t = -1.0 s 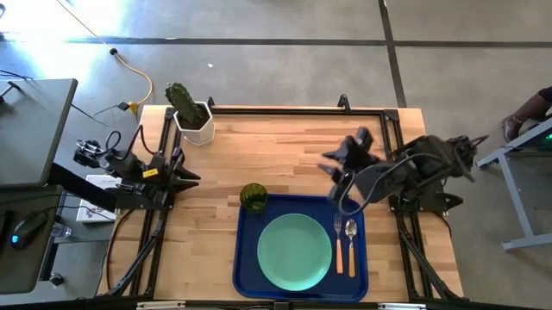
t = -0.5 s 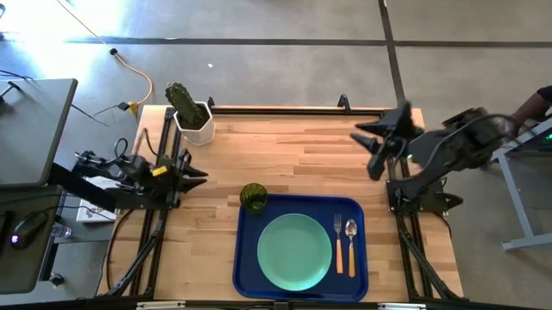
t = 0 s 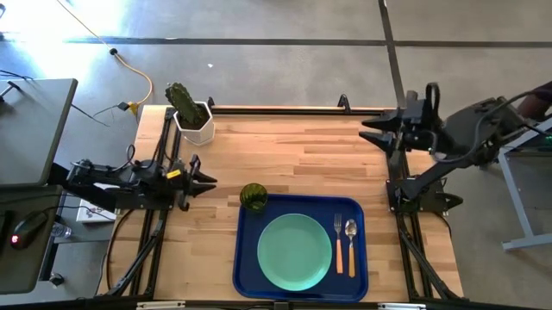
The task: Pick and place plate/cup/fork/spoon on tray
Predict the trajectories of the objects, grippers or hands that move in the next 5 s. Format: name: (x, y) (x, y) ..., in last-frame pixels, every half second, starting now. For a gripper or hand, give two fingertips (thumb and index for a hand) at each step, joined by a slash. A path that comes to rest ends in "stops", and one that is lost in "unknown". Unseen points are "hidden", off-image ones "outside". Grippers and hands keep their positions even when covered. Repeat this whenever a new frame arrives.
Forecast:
robot's right gripper: (361, 132)/(363, 125) (384, 128)/(385, 120) (385, 151)/(384, 145) (368, 182)/(366, 177) (355, 186)/(355, 181) (350, 182)/(351, 177) (351, 166)/(353, 161) (351, 161)/(353, 156) stops

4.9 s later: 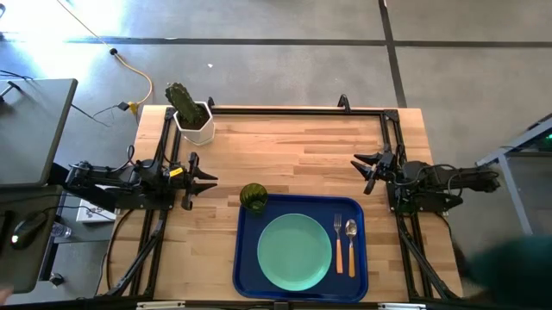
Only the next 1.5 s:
human hand: (1, 292)/(12, 288) (1, 236)/(20, 216) (3, 242)/(23, 221) (3, 243)/(22, 224)

